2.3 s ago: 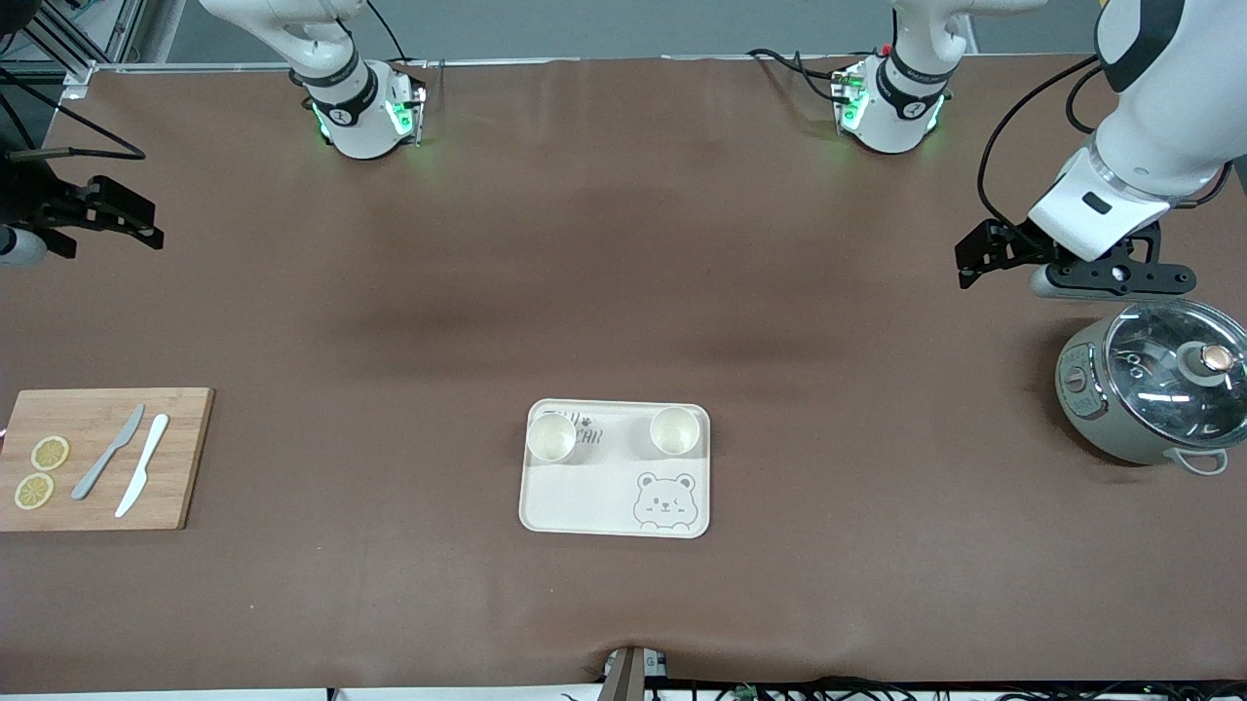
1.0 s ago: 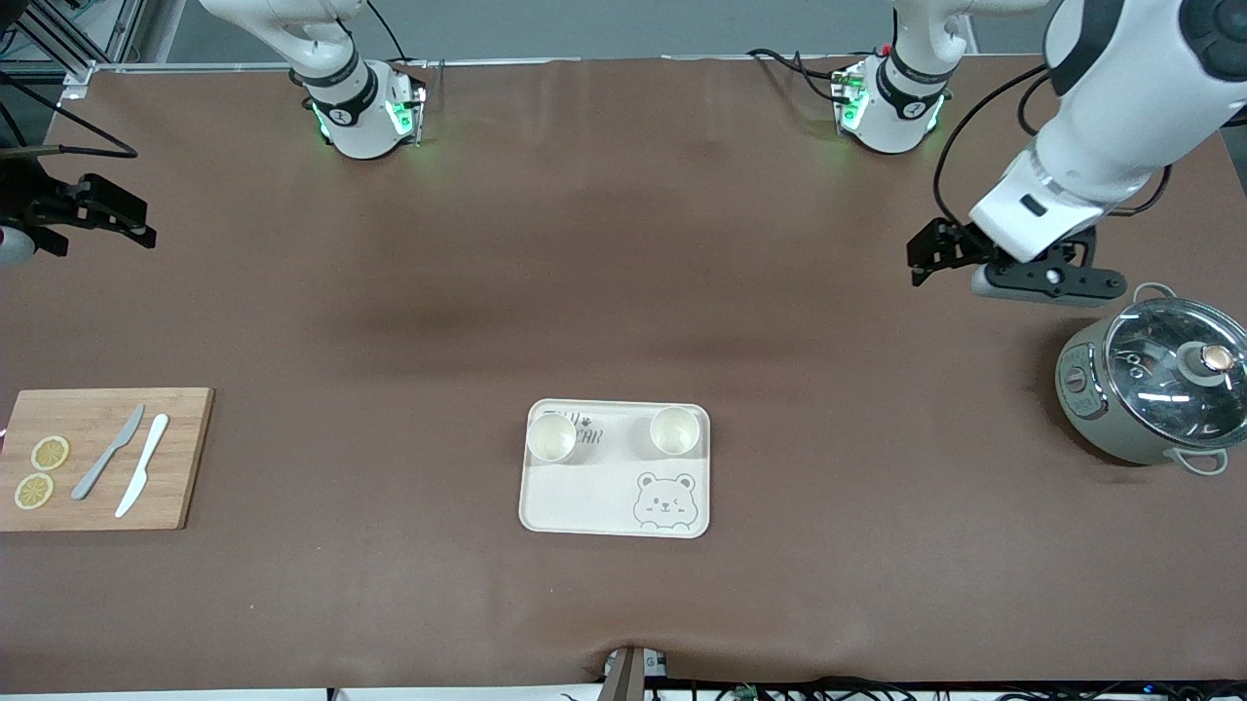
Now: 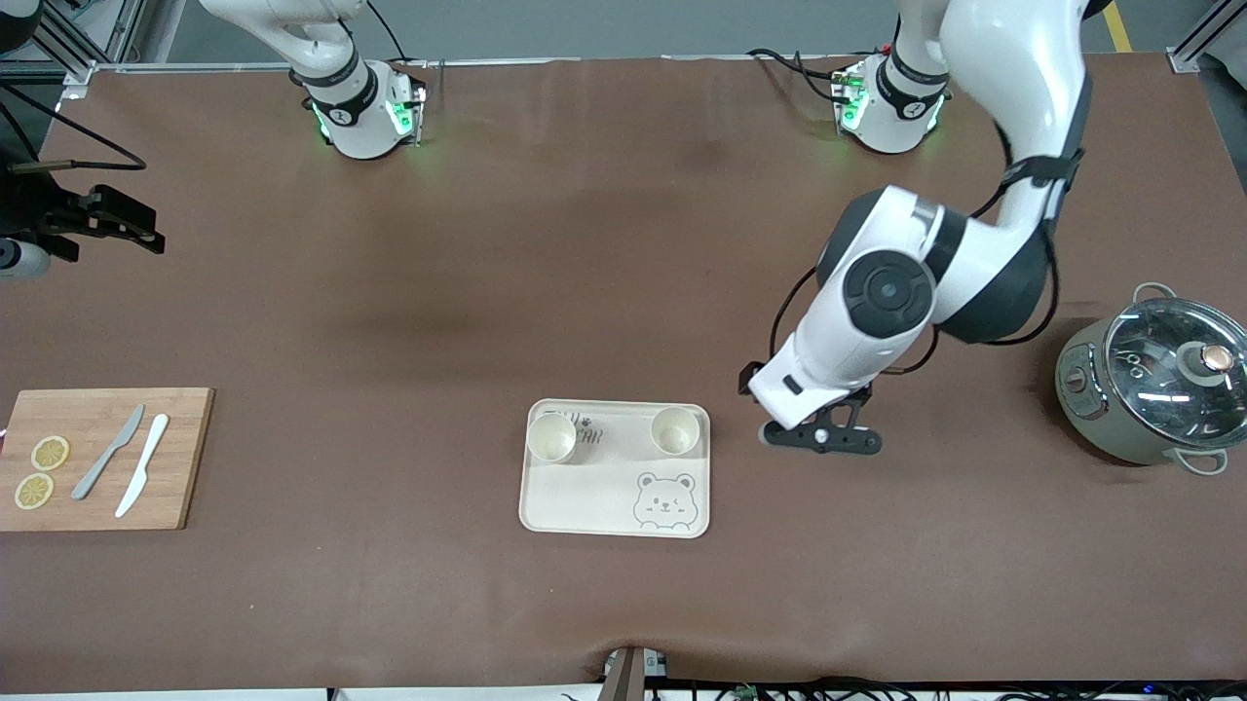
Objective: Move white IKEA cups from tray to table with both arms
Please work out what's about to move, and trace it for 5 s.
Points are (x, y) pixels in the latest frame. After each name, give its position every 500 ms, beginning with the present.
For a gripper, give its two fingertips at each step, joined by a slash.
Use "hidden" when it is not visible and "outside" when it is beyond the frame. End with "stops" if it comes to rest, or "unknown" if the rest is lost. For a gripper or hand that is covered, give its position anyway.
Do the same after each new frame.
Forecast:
robot's left gripper: (758, 397)/(823, 403) (696, 424)/(757, 429) (682, 441)/(739, 444) (665, 444)/(720, 445) (667, 446)/(722, 447) (669, 444)/(722, 444) (673, 434)/(726, 435) (680, 431)/(718, 432) (696, 435)/(699, 435) stops
robot's right gripper: (82, 255)/(161, 247) (89, 261)/(167, 254) (99, 268)/(175, 260) (116, 286)/(189, 279) (115, 300)/(189, 295) (129, 304)/(200, 299) (172, 304)/(235, 313) (226, 324)/(282, 346) (257, 328)/(309, 355) (282, 332)/(330, 364) (333, 344)/(376, 383)

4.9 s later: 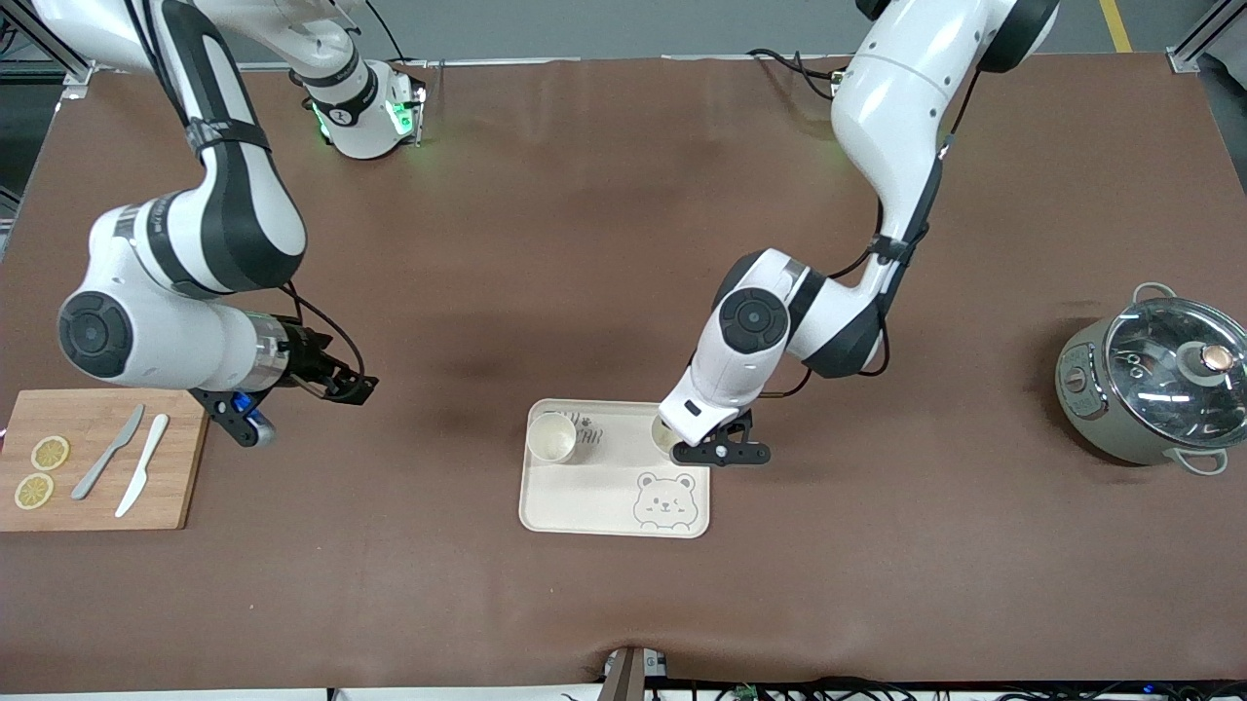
white cup: (674, 428) (714, 388) (798, 345) (865, 327) (901, 321) (906, 315) (903, 326) (900, 331) (898, 335) stops
white cup: (553, 436) (553, 436) (553, 436) (553, 436) (553, 436) (553, 436) (553, 436) (551, 434) (526, 425) (466, 408) (402, 397)
robot's left gripper: (695, 437)/(697, 437) (728, 392)/(731, 392) (824, 345)/(827, 345) (897, 333)/(900, 333) (927, 326)/(929, 327) (926, 322)/(928, 322) (924, 331)/(926, 331) (916, 337)/(919, 338) (915, 341)/(917, 341) (914, 346)/(919, 347) (898, 345)/(938, 355)
robot's right gripper: (328, 343)/(371, 382) (384, 360)/(419, 404) (432, 376)/(461, 422) (479, 386)/(502, 435) (515, 389)/(535, 438) (533, 398)/(549, 435) (543, 405)/(555, 431) (549, 419)/(549, 420) (526, 409)/(527, 409) (448, 394)/(449, 395) (369, 375)/(370, 376)

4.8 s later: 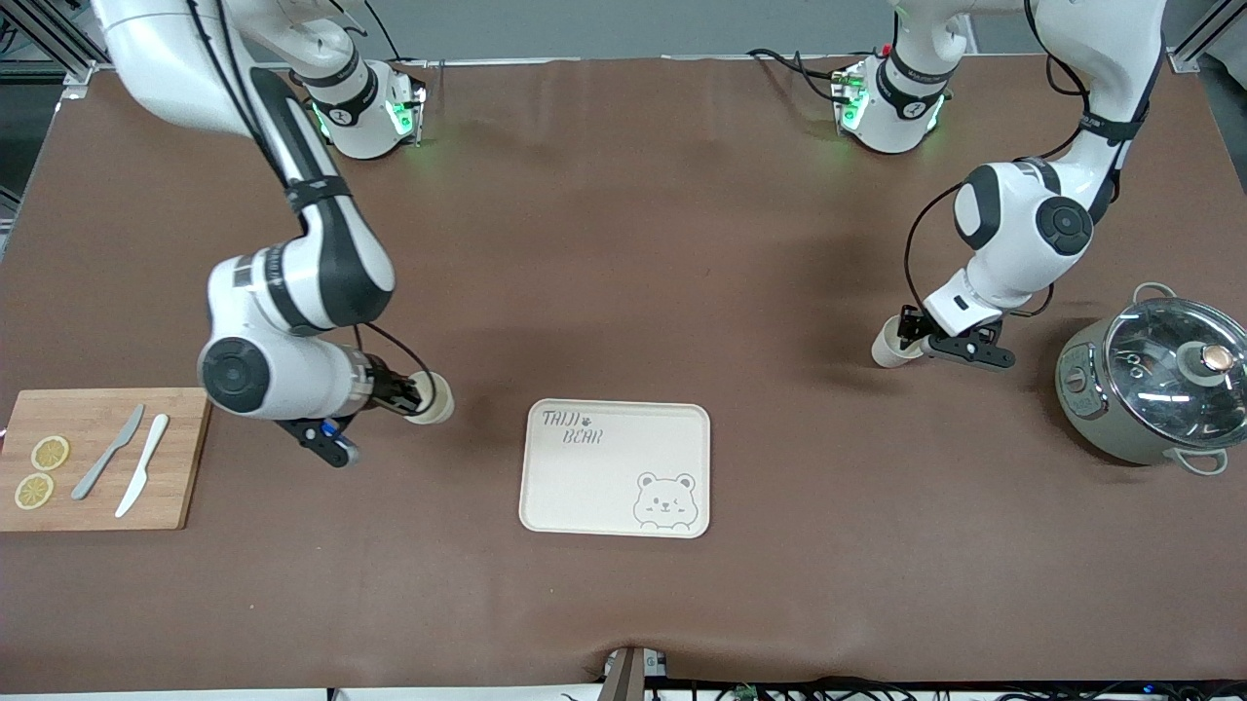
white cup: (427, 399) (370, 393) (313, 387) (279, 382) stops
robot's left gripper: (903, 346)/(930, 353) (896, 346)/(947, 359) (907, 351)/(960, 364) (916, 350)/(974, 362) (917, 329)/(984, 338) (919, 321)/(991, 330) (932, 312)/(1006, 319) (939, 311)/(1015, 317) (955, 310)/(1032, 313) (970, 311)/(1046, 312) (971, 310)/(1047, 311)
robot's right gripper: (408, 383)/(409, 384) (320, 373)/(320, 373) (268, 378)/(269, 378) (252, 375)/(253, 375) (263, 372)/(264, 372) (260, 370)/(261, 370) (257, 368)/(269, 371) (238, 354)/(283, 365) (212, 367)/(263, 382) (185, 364)/(244, 376) (149, 370)/(218, 378)

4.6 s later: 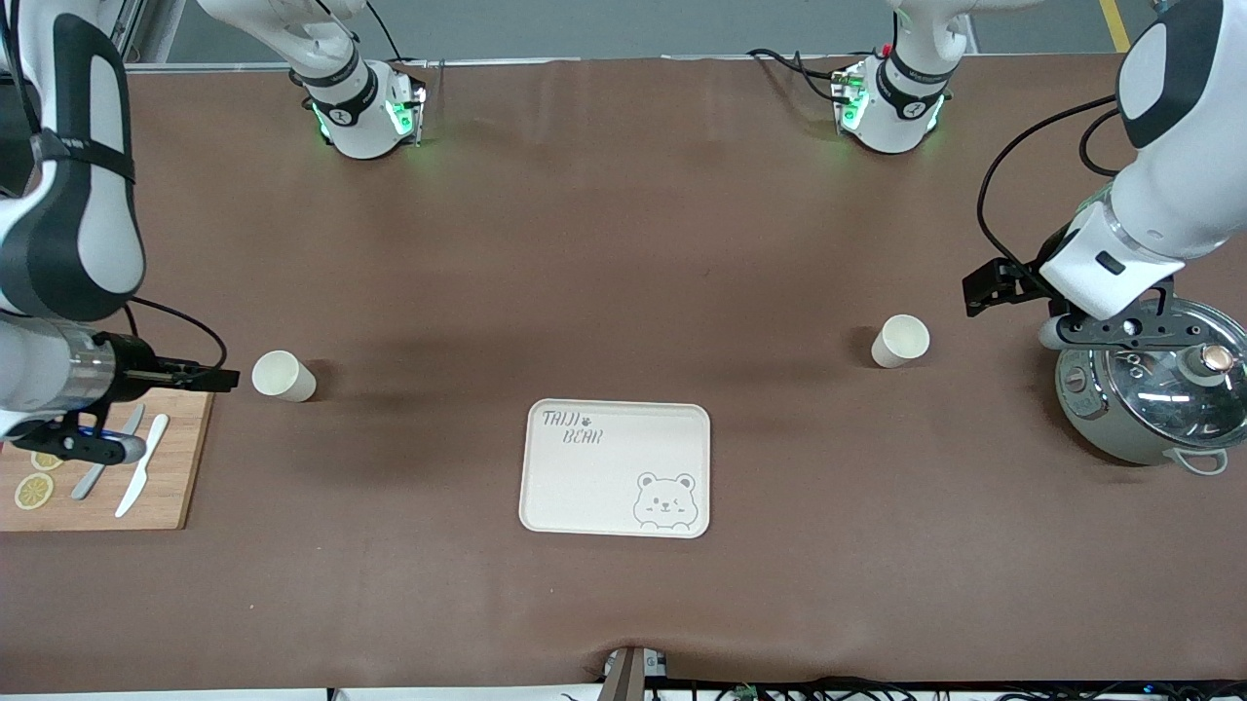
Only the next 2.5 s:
robot's right gripper: (171, 367)/(234, 379) (144, 359)/(216, 366) (114, 314)/(190, 321) (109, 269)/(185, 273) (96, 267)/(173, 265) (72, 261)/(149, 261)

